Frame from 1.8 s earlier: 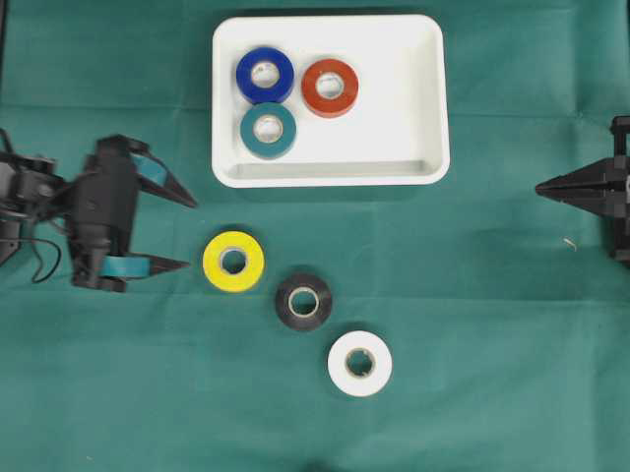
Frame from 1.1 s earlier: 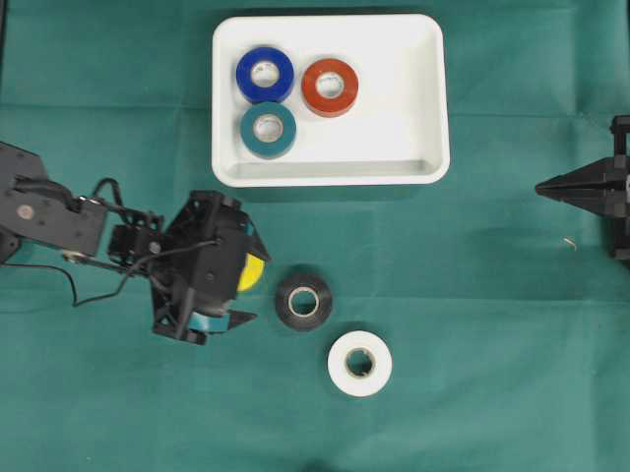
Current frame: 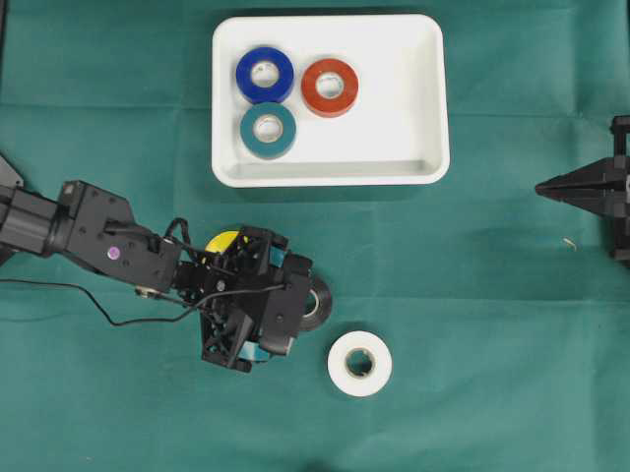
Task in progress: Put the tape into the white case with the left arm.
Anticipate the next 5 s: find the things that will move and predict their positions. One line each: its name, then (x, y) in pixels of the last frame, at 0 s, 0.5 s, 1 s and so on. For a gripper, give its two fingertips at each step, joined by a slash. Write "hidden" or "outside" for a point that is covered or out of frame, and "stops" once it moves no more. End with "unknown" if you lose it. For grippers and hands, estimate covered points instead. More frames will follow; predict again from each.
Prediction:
black tape roll: (303, 302) (303, 302) hidden hidden (307, 304) (328, 226) hidden hidden hidden hidden (395, 140)
robot's left gripper: (304, 289)/(287, 348) (315, 298)/(297, 356) (301, 318)/(297, 333) (305, 326)/(300, 342) (304, 331)/(298, 347) (327, 246)/(325, 262) (366, 171)/(366, 186) (390, 146)/(390, 162) (395, 144)/(395, 161) (395, 127)/(394, 184) (374, 151)/(370, 211)

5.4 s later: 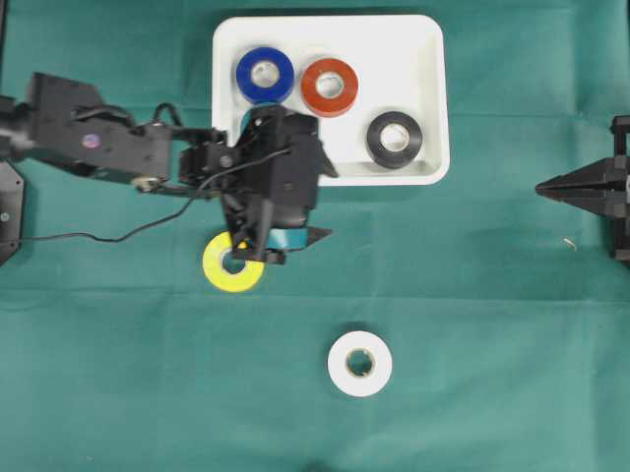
robot's left gripper: (337, 171)/(329, 234) (293, 191)/(281, 255) (242, 189)/(230, 253) (208, 186)/(196, 249) (186, 189)/(175, 251) (187, 190)/(176, 252) (197, 216)/(181, 277) (248, 258)/(228, 317) (294, 289)/(272, 347) (331, 321)/(308, 378) (356, 354)/(331, 408)

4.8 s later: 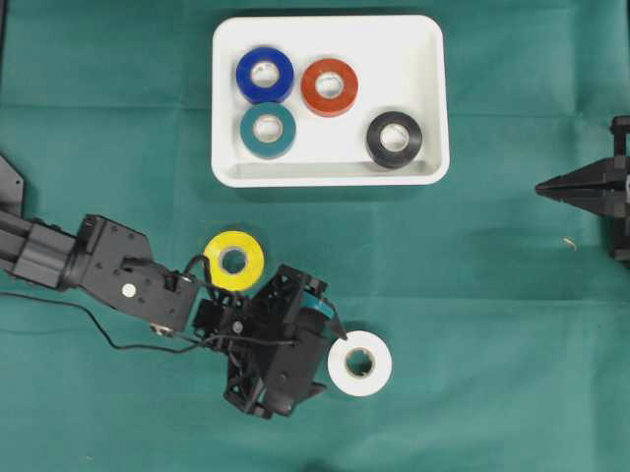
white tape roll: (359, 363) (359, 363) (359, 363) (357, 361) (347, 352) (339, 325) (349, 234) (365, 151) (376, 121) (382, 104) (382, 104)
robot's left gripper: (346, 339)/(322, 394) (362, 364)/(337, 417) (361, 362)/(340, 407) (352, 375)/(344, 392) (348, 375)/(339, 393) (335, 350)/(326, 368) (351, 250)/(344, 269) (373, 162)/(369, 180) (388, 113)/(384, 131) (390, 93)/(382, 139) (377, 82)/(368, 143)

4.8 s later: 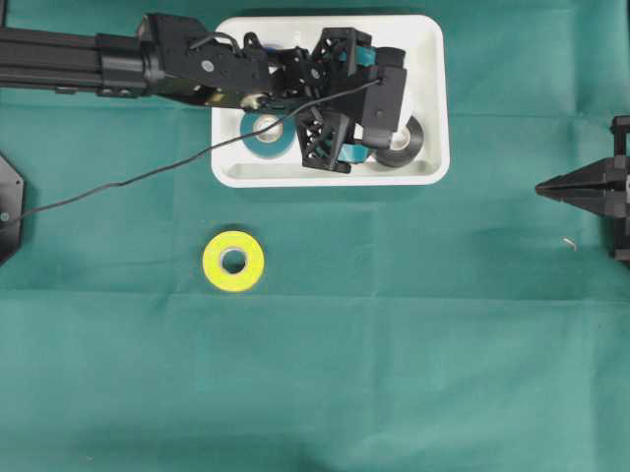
robot's left gripper: (389, 84)/(379, 145) (347, 90)/(338, 154) (298, 136)/(288, 201) (251, 163)/(241, 229) (225, 183)/(215, 248) (224, 211)/(210, 275) (220, 250)/(203, 310) (235, 261)/(219, 317) (239, 272)/(229, 311) (238, 282)/(233, 298) (239, 278)/(234, 295)

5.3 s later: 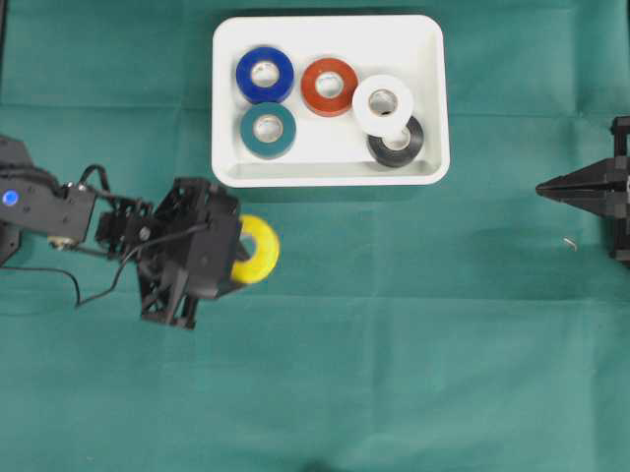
yellow tape roll: (246, 249) (288, 193) (328, 145) stops
robot's left gripper: (248, 264)/(244, 282) (286, 200)/(283, 218) (332, 160)/(329, 177) (339, 148)/(336, 165) (335, 129)/(325, 186) (331, 134)/(322, 186) (307, 152)/(299, 205) (273, 178)/(269, 233) (234, 185)/(229, 240) (198, 184)/(192, 238) (189, 180)/(183, 236)

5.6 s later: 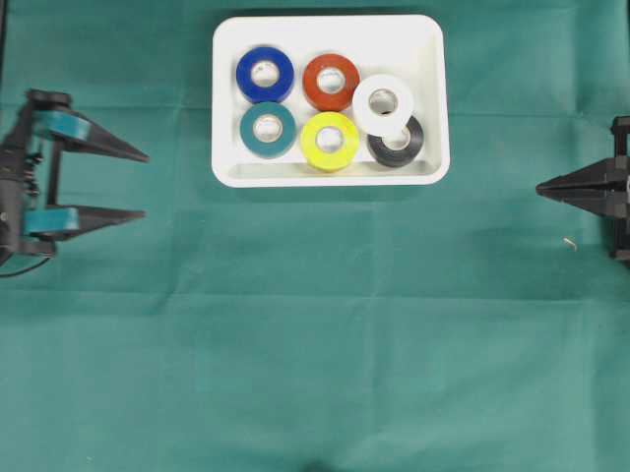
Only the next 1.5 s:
robot's left gripper: (140, 154)/(135, 214) (108, 155)/(103, 214) (103, 162)/(98, 219) (102, 168)/(97, 223)

